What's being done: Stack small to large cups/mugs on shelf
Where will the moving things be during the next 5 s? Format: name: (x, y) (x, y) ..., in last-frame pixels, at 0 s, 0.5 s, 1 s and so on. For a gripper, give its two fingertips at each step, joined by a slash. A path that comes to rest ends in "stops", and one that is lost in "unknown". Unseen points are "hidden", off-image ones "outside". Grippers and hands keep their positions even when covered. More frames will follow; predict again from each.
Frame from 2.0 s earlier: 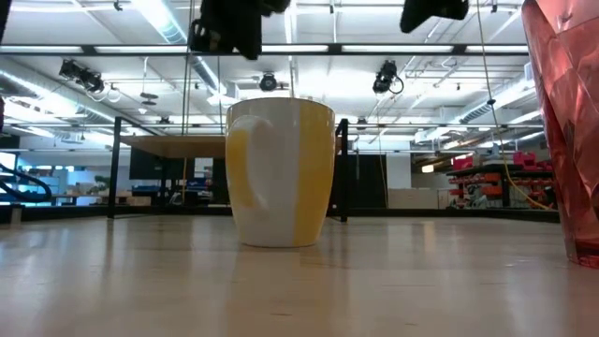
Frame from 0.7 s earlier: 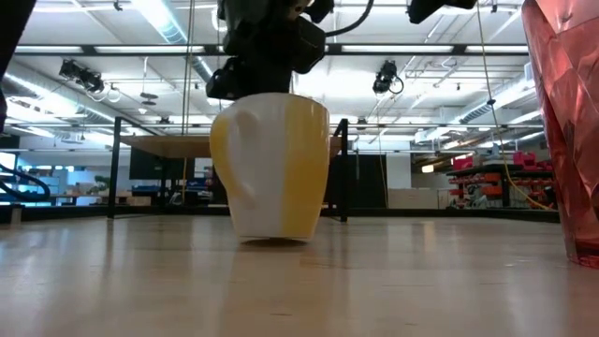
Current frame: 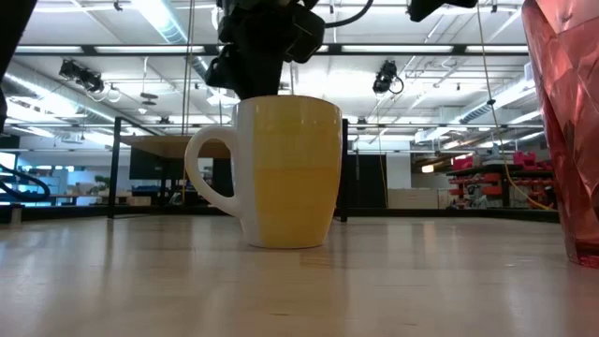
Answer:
yellow and white mug: (279, 170) (279, 170) (279, 170) (282, 170) (279, 170) (271, 170) (264, 169) (260, 169) stops
robot's left gripper: (257, 119)/(266, 109) (207, 120)/(212, 113) (199, 138)/(204, 132) (211, 134)/(216, 129) (178, 142)/(180, 139) (176, 148)/(176, 148) (220, 135)/(222, 134) (222, 137)/(224, 135) (203, 138)/(209, 133) (164, 93)/(171, 85) (210, 93)/(216, 87)
robot's right gripper: (416, 18)/(417, 23) (406, 45)/(406, 46) (390, 107)/(390, 107) (357, 121)/(357, 121) (346, 124)/(346, 124) (342, 137)/(342, 137) (329, 141)/(329, 141) (322, 145)/(322, 145) (324, 146)/(324, 146) (332, 148)/(332, 149) (349, 59)/(349, 61)

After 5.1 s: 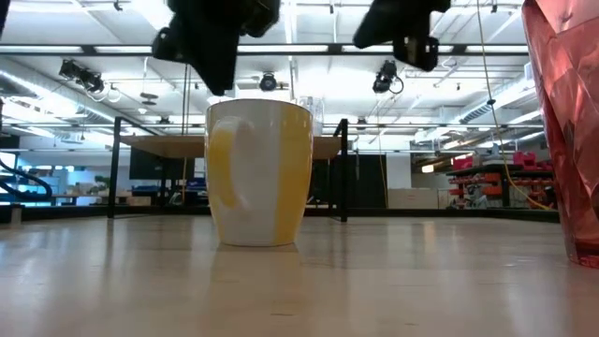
yellow and white mug: (258, 171) (258, 171) (259, 171) (271, 169) (279, 149) (267, 107) (273, 62) (259, 83) (253, 98) (248, 106) (244, 110)
robot's left gripper: (219, 96)/(225, 91) (243, 120)/(254, 111) (245, 147)/(257, 138) (253, 145)/(260, 140) (259, 146)/(260, 146) (251, 95)/(251, 95) (258, 50)/(259, 50) (242, 72)/(242, 72) (240, 90)/(240, 90) (235, 98)/(235, 98) (231, 103)/(233, 102)
robot's right gripper: (357, 48)/(357, 50) (375, 66)/(376, 71) (372, 64)/(373, 69) (370, 62)/(372, 67) (371, 62)/(372, 67) (388, 26)/(388, 26) (400, 27)/(400, 28) stops

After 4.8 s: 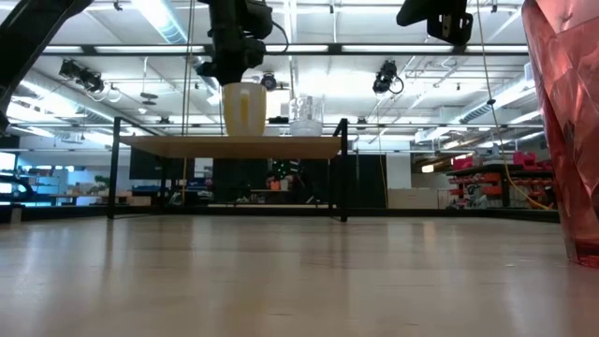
robot's left gripper: (233, 102)/(234, 102) (230, 104)/(234, 102) (223, 93)/(229, 91) (220, 72)/(227, 69) (195, 87)/(198, 86) (212, 96)/(215, 95) (221, 103)/(224, 102) (221, 104)/(222, 104) (226, 104)/(227, 103) (192, 100)/(194, 99) (194, 60)/(195, 59)
robot's right gripper: (401, 26)/(401, 26) (401, 26)/(401, 27) (401, 26)/(401, 27) (400, 27)/(400, 27) (377, 40)/(377, 40) (340, 53)/(340, 53) (330, 71)/(330, 71) (329, 71)/(329, 71) (329, 71)/(329, 71) (344, 73)/(344, 73) (428, 22)/(428, 23)

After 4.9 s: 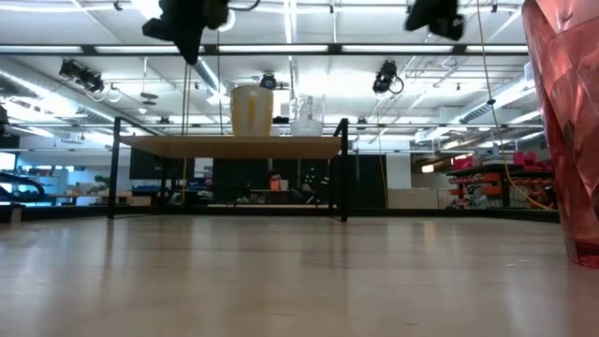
tall red translucent tumbler: (578, 124) (578, 124) (578, 124) (569, 125) (560, 126) (534, 126) (437, 128) (345, 131) (286, 137) (248, 141) (236, 141)
robot's left gripper: (192, 67)/(193, 67) (218, 36)/(220, 34) (220, 21)/(221, 19) (221, 15)/(222, 14) stops
robot's right gripper: (405, 31)/(405, 32) outside outside outside outside outside (497, 114)/(501, 123) (401, 113)/(405, 118) (333, 152)/(337, 158) (290, 136)/(294, 141) (296, 138)/(299, 143)

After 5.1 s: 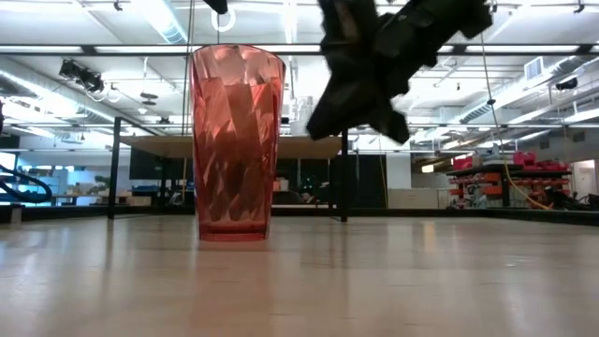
tall red translucent tumbler: (236, 141) (236, 141) (236, 141) (236, 141) (236, 141) (236, 141) (224, 142) (221, 105) (263, 45) (252, 38) (241, 30)
robot's left gripper: (223, 14)/(224, 13) (228, 43)/(231, 37) (225, 64)/(232, 54) (226, 87)/(233, 79) (233, 102)/(240, 94) (234, 103)/(239, 98) (220, 104)/(221, 103) (204, 73)/(204, 73) (242, 18)/(242, 18) (238, 24)/(238, 24) (219, 11)/(219, 11)
robot's right gripper: (309, 135)/(312, 139) (363, 57)/(365, 61) (385, 55)/(387, 60) (385, 57)/(387, 61) (388, 60)/(390, 64) (388, 60)/(390, 64) (388, 60)/(390, 64) (393, 64)/(395, 69) (411, 57)/(412, 62) (430, 45)/(430, 51) (430, 49)/(430, 54)

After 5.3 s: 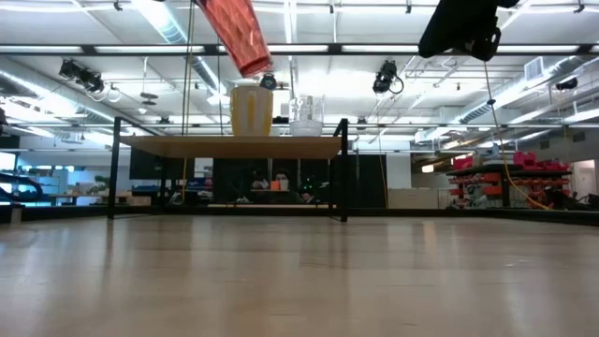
tall red translucent tumbler: (235, 25) (220, 38) (210, 46) (205, 63) (200, 78) (194, 87) (189, 96) (185, 93) (179, 92) (183, 93) (184, 94)
robot's left gripper: (206, 9)/(207, 9) (195, 24)/(196, 23) (184, 26)/(184, 26) (181, 46)/(181, 46) (176, 62)/(176, 62) (169, 69)/(169, 69) (167, 74)/(168, 74) (166, 70)/(169, 69) (163, 71)/(167, 70) (174, 71)/(179, 69) (177, 71)/(183, 69)

